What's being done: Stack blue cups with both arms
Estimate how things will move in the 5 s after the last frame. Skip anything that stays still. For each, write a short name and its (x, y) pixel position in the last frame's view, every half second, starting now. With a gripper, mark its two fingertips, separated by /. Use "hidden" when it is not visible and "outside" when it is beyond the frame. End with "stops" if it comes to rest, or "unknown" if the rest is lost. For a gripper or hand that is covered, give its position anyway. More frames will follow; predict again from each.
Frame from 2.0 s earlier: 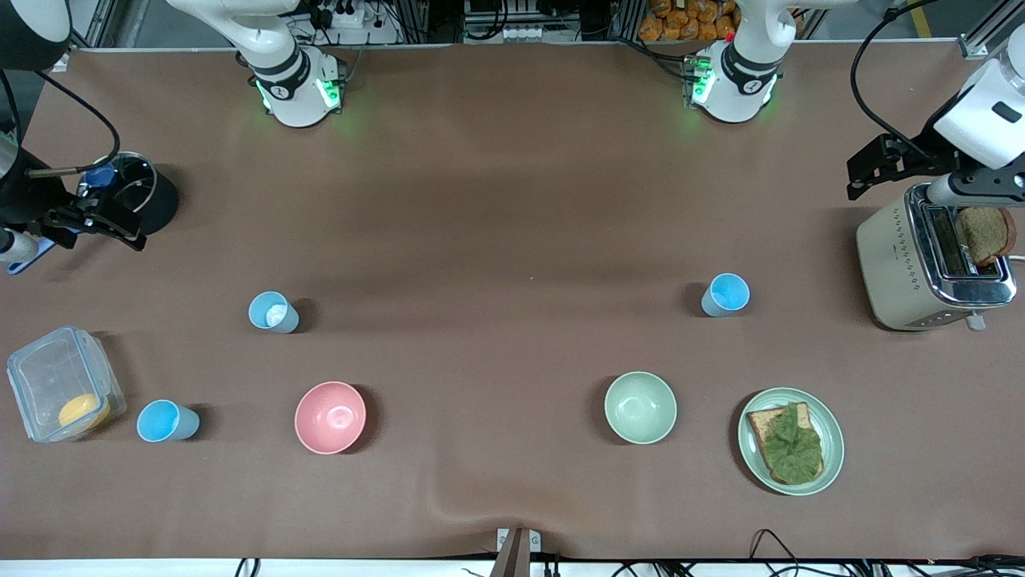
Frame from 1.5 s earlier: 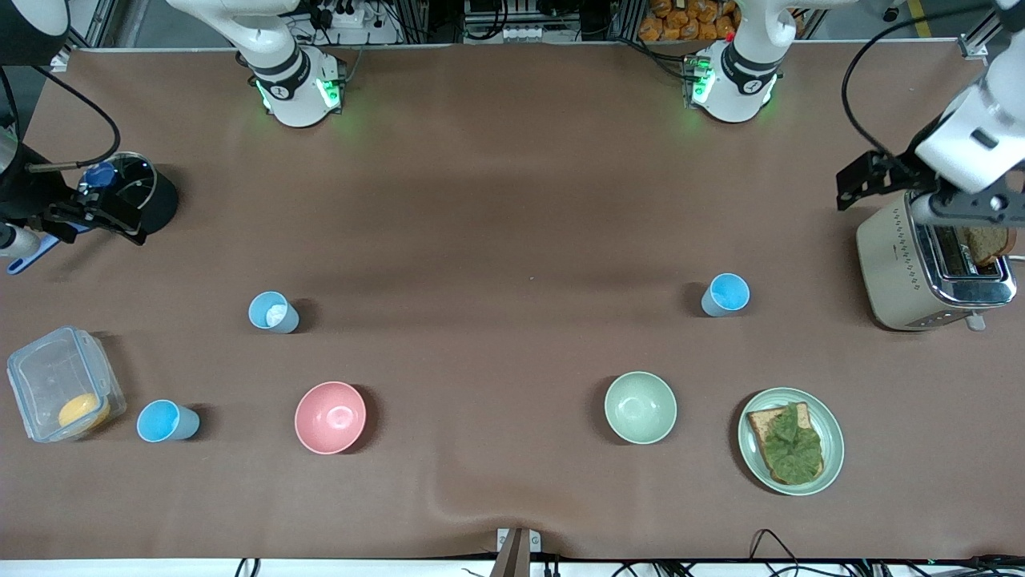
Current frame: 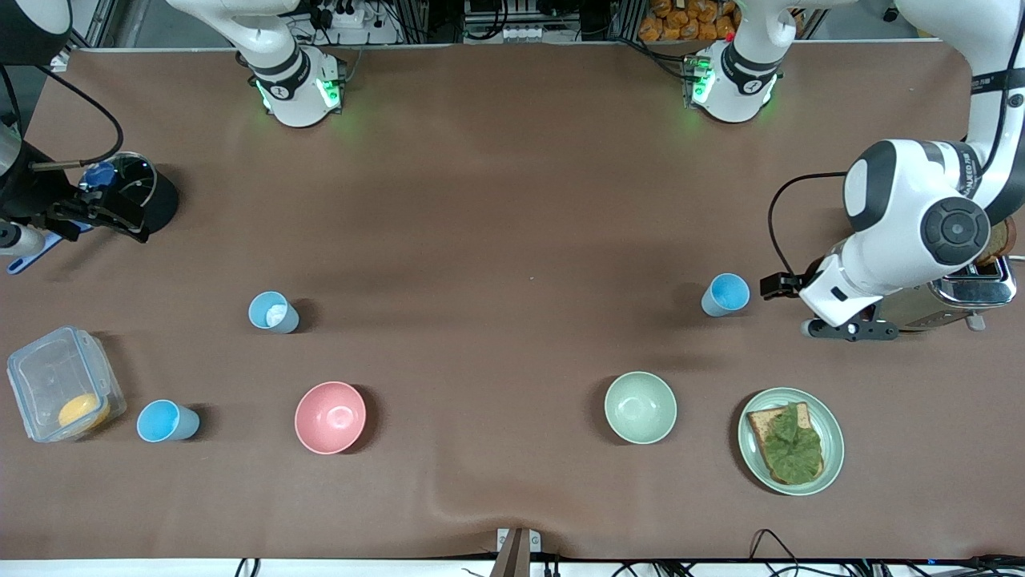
pale blue cup: (274, 313) (274, 313) (274, 313) (274, 313) (274, 313) (274, 313) (274, 313) (274, 313) hidden hidden (475, 277)
robot's left gripper: (768, 296)/(818, 298) (784, 301)/(834, 300) (775, 306)/(823, 305) (748, 306)/(793, 305) (738, 308)/(783, 306) (733, 308)/(778, 305) (731, 301)/(774, 298) (726, 291)/(763, 288) (737, 290)/(743, 289) stops
robot's right gripper: (81, 236)/(146, 238) (82, 236)/(146, 237) (85, 234)/(149, 235) (150, 235)/(213, 229) (220, 284)/(272, 278) (256, 302)/(302, 296) (270, 303)/(306, 301) (284, 306)/(288, 306) (287, 300)/(288, 300) (417, 263)/(418, 264) (494, 271)/(495, 272)

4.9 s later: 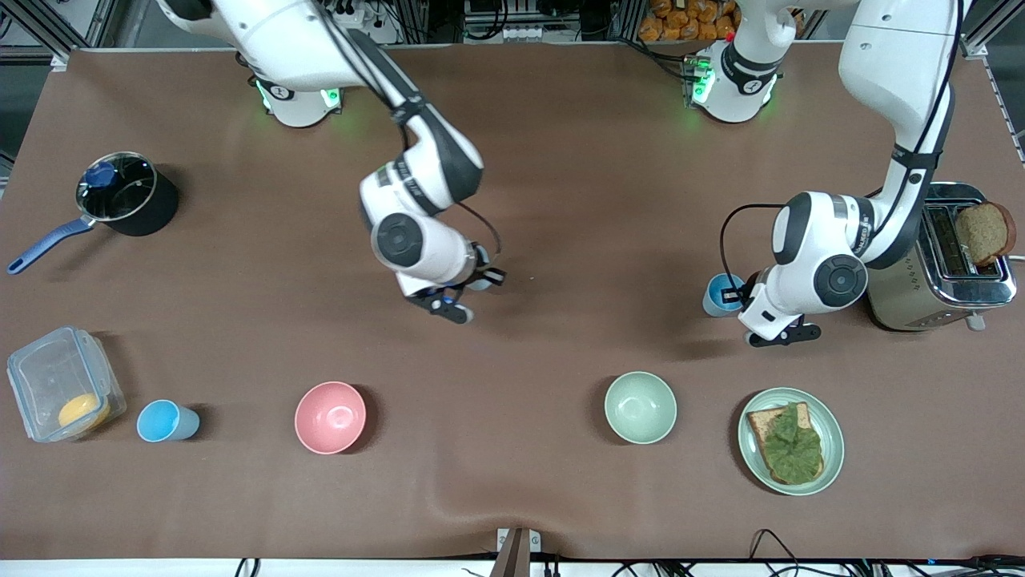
pale blue cup: (472, 277) (494, 274) (502, 272) stops
bright blue cup: (725, 295) (721, 304) (715, 306) (694, 302) (621, 286) (537, 272) (514, 257) (507, 251) (505, 256) (505, 264) (505, 266)
robot's left gripper: (737, 295)/(740, 295) (736, 303)/(739, 303) (718, 305)/(721, 304) (715, 296)/(718, 295) (635, 281)/(637, 281) (548, 267)/(551, 266) (531, 252)/(533, 251) (520, 244)/(523, 243) (519, 248)/(521, 247) (507, 257)/(524, 252) (554, 298)/(600, 284)
robot's right gripper: (485, 272)/(486, 272) (507, 267)/(509, 268) (513, 273)/(521, 276) (479, 273)/(518, 290) (304, 282)/(356, 287) (147, 290)/(202, 276) (131, 252)/(191, 236) (149, 239)/(206, 224) (123, 233)/(186, 219) (105, 218)/(171, 205) (104, 217)/(170, 204)

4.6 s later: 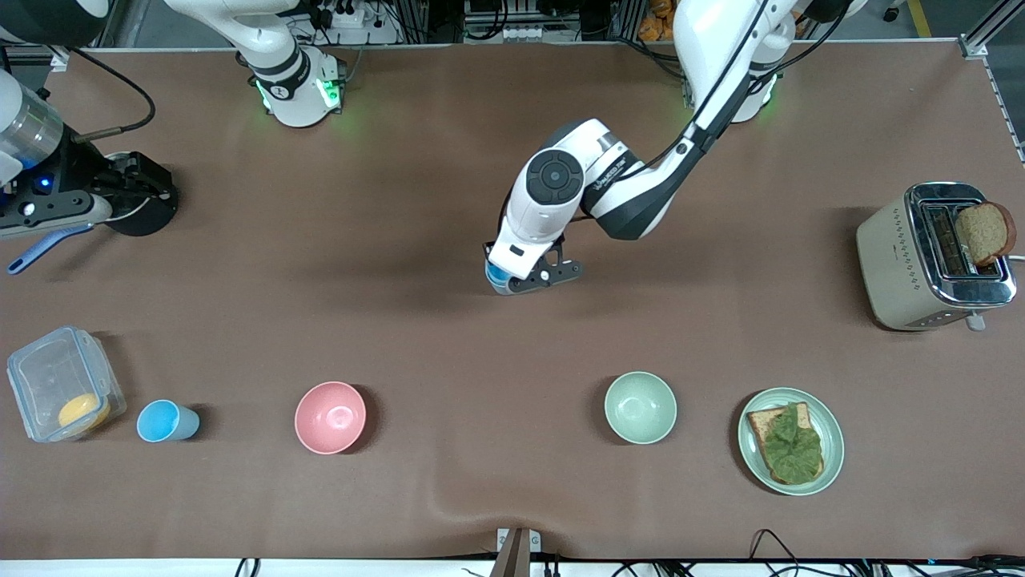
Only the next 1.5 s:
robot's left gripper: (502, 262)/(529, 255) (607, 309)/(656, 294) (790, 304)/(848, 287) (842, 238)/(906, 229)

